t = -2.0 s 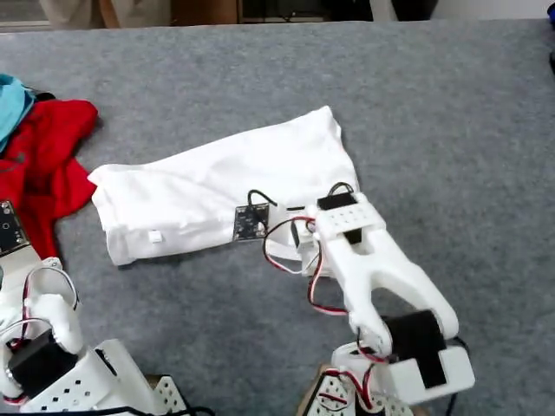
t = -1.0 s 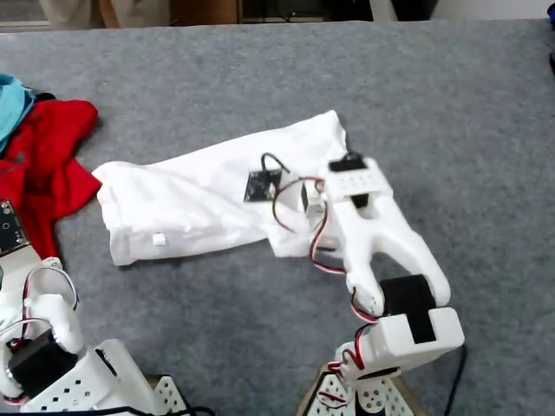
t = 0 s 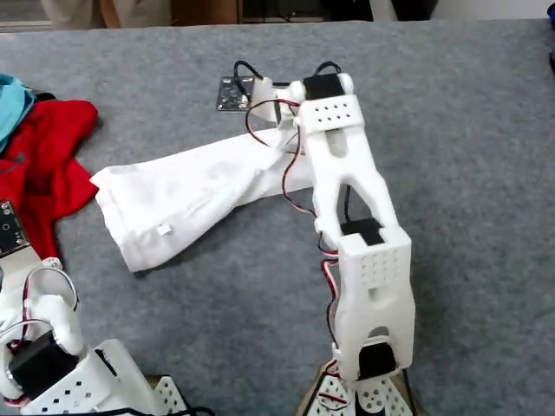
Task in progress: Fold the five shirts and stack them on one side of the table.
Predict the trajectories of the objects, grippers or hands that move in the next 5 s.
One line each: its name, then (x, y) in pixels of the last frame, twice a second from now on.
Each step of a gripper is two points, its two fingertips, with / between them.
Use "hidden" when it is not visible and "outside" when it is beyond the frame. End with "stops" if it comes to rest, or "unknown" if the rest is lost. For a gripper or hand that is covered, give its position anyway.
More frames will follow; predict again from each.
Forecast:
white shirt: (217, 181) (217, 181) (217, 181) (217, 181) (217, 181) (217, 181) (217, 181) (217, 181) (217, 181) (214, 182) (197, 187)
left gripper: (48, 282)/(30, 290) (48, 282)/(30, 290) (48, 282)/(30, 290) (48, 282)/(30, 291) (47, 272)/(29, 281) (62, 234)/(38, 242) (90, 199)/(62, 206) (99, 195)/(76, 198) (108, 191)/(90, 189) (106, 182)/(97, 180) (79, 175)/(72, 175)
right gripper: (293, 141)/(297, 146) (282, 147)/(286, 151) (271, 152)/(275, 157) (259, 157)/(264, 165) (267, 144)/(278, 160) (316, 125)/(332, 132) (359, 132)/(379, 130) (373, 143)/(393, 137) (387, 153)/(408, 145) (395, 160)/(416, 150) (398, 162)/(419, 152)

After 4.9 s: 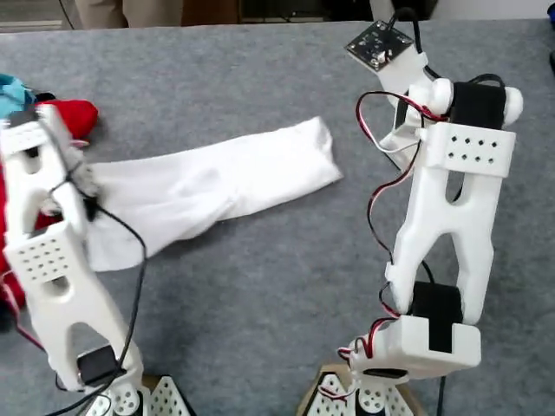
white shirt: (201, 187) (178, 185) (210, 179) (231, 177) (248, 176) stops
left gripper: (85, 178)/(78, 177) (56, 166)/(49, 166) (167, 149)/(160, 148) (243, 138)/(236, 136) (289, 142)/(282, 139) (292, 137)/(275, 132) (266, 129)/(238, 123) (163, 127)/(135, 129) (90, 159)/(63, 166) (55, 216)/(30, 226) (45, 242)/(21, 253)
right gripper: (398, 162)/(419, 152) (398, 162)/(419, 152) (433, 170)/(454, 162) (457, 190)/(478, 185) (456, 205)/(477, 200) (451, 206)/(472, 201) (434, 196)/(455, 190) (359, 154)/(381, 146) (276, 123)/(300, 117) (228, 141)/(252, 135) (209, 149)/(229, 144)

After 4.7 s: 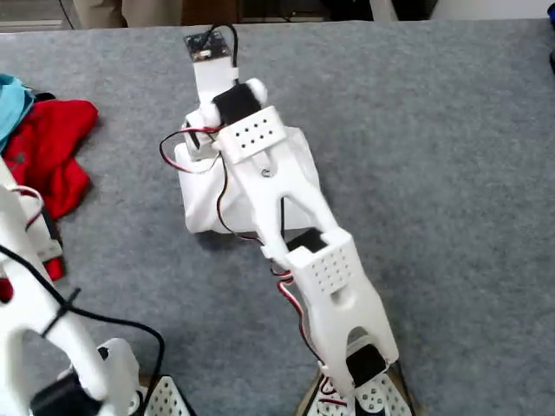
left gripper: (42, 238)/(17, 250) (47, 244)/(23, 255) (53, 250)/(29, 261) (56, 254)/(33, 264) (56, 254)/(33, 264) (56, 254)/(33, 264) (56, 254)/(33, 264) (59, 252)/(36, 262) (68, 242)/(44, 251) (76, 225)/(51, 233) (83, 208)/(57, 216)
right gripper: (208, 148)/(232, 142) (209, 149)/(227, 144) (210, 150)/(222, 147) (229, 141)/(237, 139) (262, 136)/(270, 134) (273, 161)/(283, 158) (280, 185)/(297, 182) (287, 166)/(306, 163) (290, 180)/(310, 178) (276, 187)/(301, 188) (258, 190)/(288, 195)

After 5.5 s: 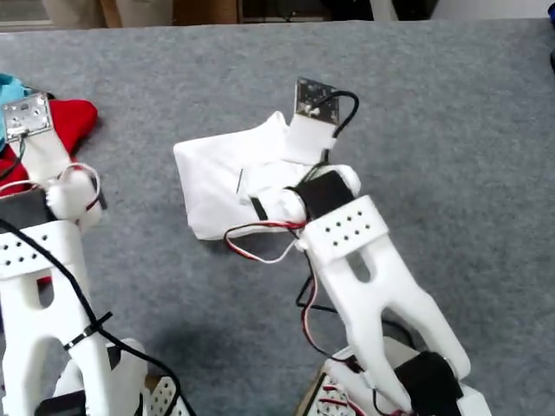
white shirt: (249, 180) (249, 181) (249, 181) (250, 181) (260, 178) (262, 177) (262, 178) (261, 179) (258, 181) stops
left gripper: (89, 191)/(63, 198) (125, 183)/(101, 185) (160, 174)/(138, 173) (196, 166)/(175, 161) (188, 168)/(172, 164) (161, 159)/(142, 157) (184, 182)/(166, 177) (222, 213)/(206, 205) (212, 217)/(199, 211) (211, 199)/(194, 193) (156, 224)/(139, 224)
right gripper: (240, 192)/(276, 202) (258, 197)/(286, 205) (277, 202)/(297, 208) (295, 207)/(307, 211) (314, 188)/(325, 191) (311, 147)/(329, 152) (302, 139)/(320, 145) (292, 141)/(308, 146) (301, 146)/(315, 149) (310, 120)/(330, 125) (301, 151)/(324, 157)

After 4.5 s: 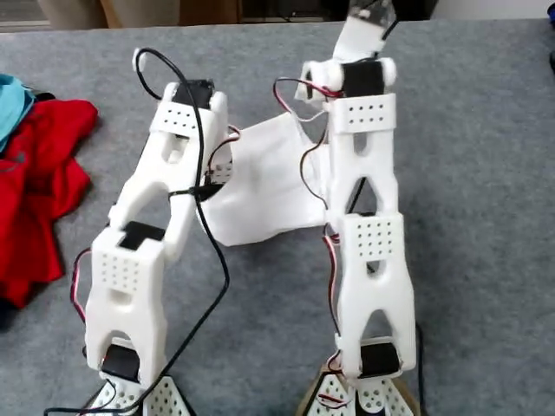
white shirt: (257, 181) (257, 181) (257, 181) (257, 181) (257, 180) (257, 180) (258, 179) (262, 175) (334, 162) (419, 226) (503, 310)
left gripper: (211, 199)/(194, 193) (156, 224)/(139, 224) (101, 249)/(83, 255) (57, 270)/(38, 280) (57, 274)/(38, 285) (57, 279)/(38, 289) stops
right gripper: (310, 120)/(330, 125) (301, 151)/(324, 157) (292, 181)/(318, 190) (286, 206)/(313, 215) (288, 204)/(308, 212) (290, 202)/(304, 208) (294, 201)/(301, 205) (307, 196)/(314, 200) (388, 180)/(394, 184) outside outside

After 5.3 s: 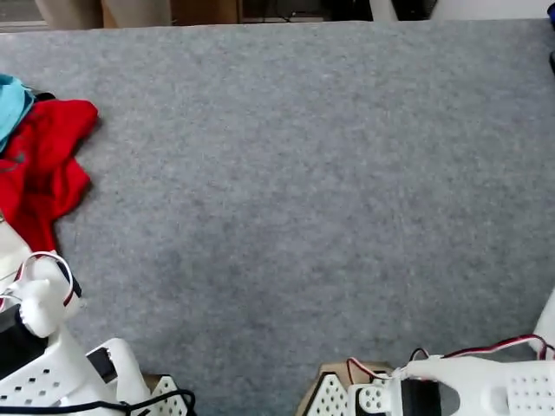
white shirt: (553, 360) (553, 355) (553, 351) stops
red shirt: (30, 192) (30, 192) (30, 192) (30, 192) (30, 192) (30, 192) (30, 192) (30, 192) (30, 189) (65, 196) (155, 225)
left gripper: (57, 283)/(38, 293) (55, 283)/(36, 294) (54, 284)/(35, 294) (52, 284)/(33, 295) outside outside outside outside outside (48, 193)/(41, 196) (148, 215)/(140, 215)
right gripper: outside outside outside outside (451, 144)/(474, 153) (340, 143)/(366, 143) (336, 147)/(362, 146) (336, 147)/(362, 146) (354, 144)/(380, 144) (397, 147)/(421, 151) (434, 170)/(457, 172)

